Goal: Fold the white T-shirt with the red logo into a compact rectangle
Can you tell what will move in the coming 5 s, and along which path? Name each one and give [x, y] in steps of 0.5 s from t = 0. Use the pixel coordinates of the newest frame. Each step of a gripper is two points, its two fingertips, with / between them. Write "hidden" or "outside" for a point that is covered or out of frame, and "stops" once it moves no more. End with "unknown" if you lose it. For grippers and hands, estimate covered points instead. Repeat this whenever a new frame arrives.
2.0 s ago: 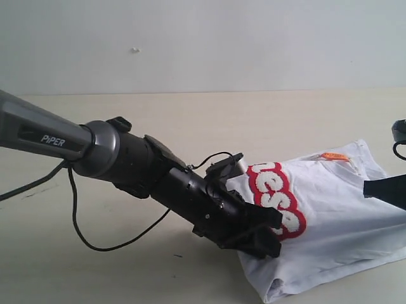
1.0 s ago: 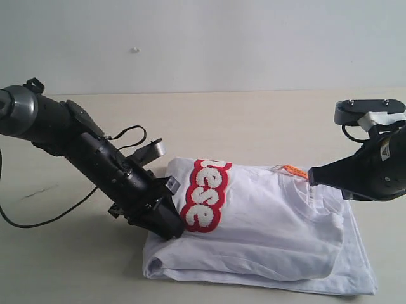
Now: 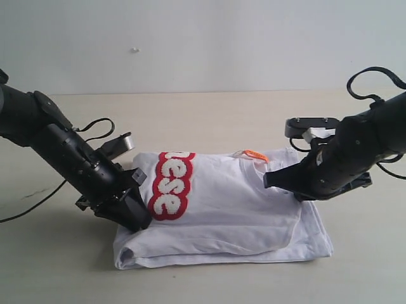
white T-shirt with red logo: [221, 210] [211, 208] stops
robot's left gripper: [141, 229]/[151, 226] [131, 202]/[141, 201] [118, 153]/[128, 152] [55, 120]/[55, 120] outside outside outside outside outside outside outside
robot's right gripper: [295, 195]/[295, 195] [287, 188]/[287, 188] [327, 137]/[327, 137] [381, 119]/[382, 119] outside outside stops

